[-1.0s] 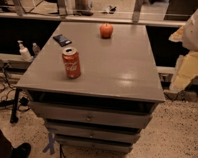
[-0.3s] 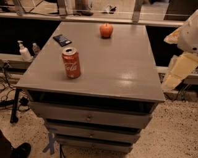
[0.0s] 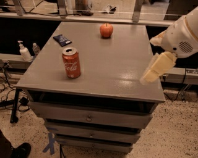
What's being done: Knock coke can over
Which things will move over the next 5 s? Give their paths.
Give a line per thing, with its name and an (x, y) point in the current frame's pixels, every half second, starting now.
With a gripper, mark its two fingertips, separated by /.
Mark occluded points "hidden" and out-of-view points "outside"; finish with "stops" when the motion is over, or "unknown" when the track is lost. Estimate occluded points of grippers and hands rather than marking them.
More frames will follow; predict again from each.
red Coca-Cola can: (71, 63) (71, 63) (71, 63) (71, 63) (71, 63) (71, 63) (71, 63) (68, 64) (64, 64) (61, 65) (66, 61)
robot gripper: (143, 82)/(151, 41) (119, 73)/(134, 39) (103, 68)/(123, 35) (97, 71)/(117, 37) (84, 76)/(105, 45) (74, 77)/(94, 48) (64, 78)/(84, 50) (56, 78)/(76, 51) (47, 79)/(67, 53) (51, 72)/(61, 56) (59, 68)/(68, 53)

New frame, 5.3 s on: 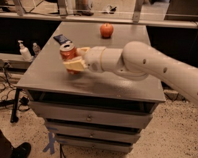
red Coca-Cola can: (70, 59) (82, 57) (95, 55) (103, 55) (107, 57) (107, 60) (105, 62) (103, 62) stops
robot gripper: (65, 64)/(72, 51) (77, 63)/(83, 50) (90, 61)/(94, 49) (100, 61)/(101, 49) (104, 63)/(105, 51) (104, 67)/(104, 54) (102, 69)/(101, 55) (103, 73)/(100, 50) (106, 77)/(102, 46) (111, 75)/(109, 44) (123, 67)/(127, 37)

